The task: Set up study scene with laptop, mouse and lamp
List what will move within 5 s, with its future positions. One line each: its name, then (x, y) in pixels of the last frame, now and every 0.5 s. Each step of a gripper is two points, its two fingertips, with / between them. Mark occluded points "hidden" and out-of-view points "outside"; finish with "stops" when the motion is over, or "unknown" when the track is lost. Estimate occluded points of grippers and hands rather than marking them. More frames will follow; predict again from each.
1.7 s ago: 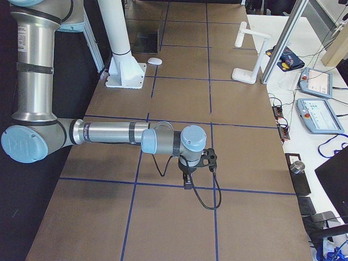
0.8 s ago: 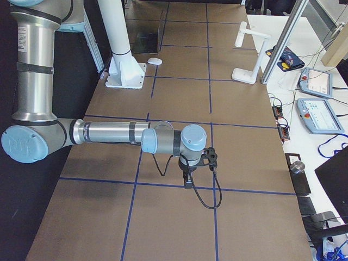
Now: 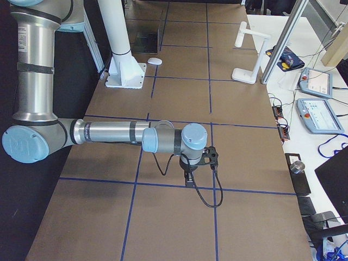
grey laptop: (151, 40) (151, 40) (151, 40) (151, 40) (151, 40) (150, 40) (150, 40) (152, 41) (161, 42) (170, 43) (182, 48)
robot's left gripper: outside (196, 2)/(189, 5) (187, 10)/(178, 11) (173, 15)/(162, 13) (168, 20)/(157, 19) (166, 23)/(155, 21) (163, 24)/(157, 24) (162, 23)/(161, 23) (169, 19)/(169, 19) (180, 18)/(179, 18) (197, 25)/(196, 25)

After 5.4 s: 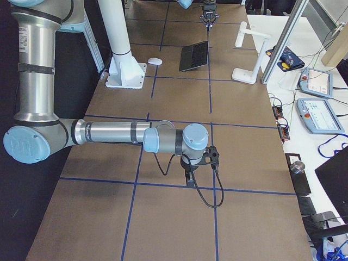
grey laptop: (196, 54) (206, 59) (211, 62) (214, 63) stops
robot's left gripper: (210, 31)/(209, 31) (221, 38)/(221, 38) (227, 42)/(226, 42) (228, 41)/(225, 41) (224, 30)/(215, 32) (218, 18)/(206, 20) (215, 11)/(205, 14) (209, 2)/(202, 7) outside outside outside/(188, 0)
robot's right gripper: (187, 164)/(188, 183) (187, 164)/(188, 183) (187, 164)/(188, 183) (186, 164)/(188, 183) (186, 164)/(188, 183) (187, 163)/(189, 182) (190, 160)/(194, 179) (190, 157)/(194, 176) (186, 144)/(187, 162) (172, 134)/(171, 151) (158, 134)/(156, 150)

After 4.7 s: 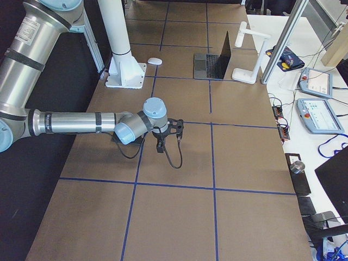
black mouse pad: (128, 136) (128, 136) (128, 136) (128, 136) (128, 136) (131, 134) (137, 129) (143, 125) (159, 115) (183, 100) (204, 88)
robot's right gripper: (165, 134)/(163, 150) (154, 134)/(151, 150) (148, 133)/(145, 147) (140, 133)/(136, 147) (137, 136)/(134, 149) (138, 138)/(136, 145) (138, 139)/(138, 139) (148, 128)/(148, 129) (174, 121)/(174, 121) (200, 100)/(200, 101) (215, 93)/(215, 93)

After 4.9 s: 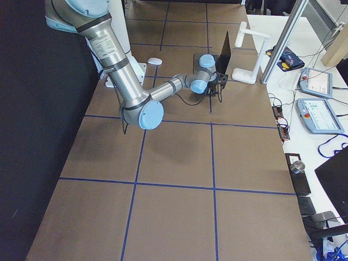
robot's left gripper: outside outside outside outside/(194, 1) (195, 5)/(192, 9) (188, 15)/(184, 18) (178, 31)/(175, 36) (164, 46)/(161, 51) (156, 53)/(152, 58) (154, 56)/(150, 61) (154, 58)/(150, 64)
robot's right gripper: (213, 93)/(213, 94) (218, 91)/(218, 91) (220, 88)/(217, 93) (220, 90)/(218, 101) (219, 108)/(220, 120) (205, 141)/(210, 157) (177, 165)/(180, 183) (172, 168)/(174, 186) stops

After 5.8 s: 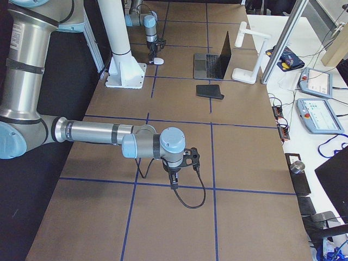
white computer mouse: (157, 61) (166, 62) (176, 64) (189, 73) (203, 83) (205, 86) (206, 90) stops
robot's left gripper: (156, 60)/(154, 64) (160, 59)/(158, 63) (173, 62)/(171, 66) (191, 73)/(190, 78) (203, 83)/(203, 88) (206, 86)/(206, 92) (206, 85)/(206, 92) (202, 79)/(203, 85) (192, 57)/(191, 63) (190, 39)/(187, 45) (194, 24)/(189, 30)

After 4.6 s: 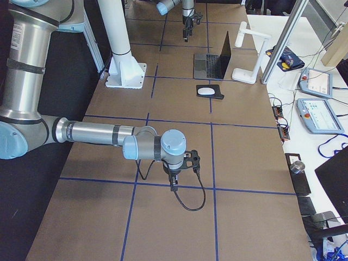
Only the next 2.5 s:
robot's left gripper: (191, 37)/(187, 43) (194, 22)/(190, 27) (195, 3)/(191, 8) outside outside outside

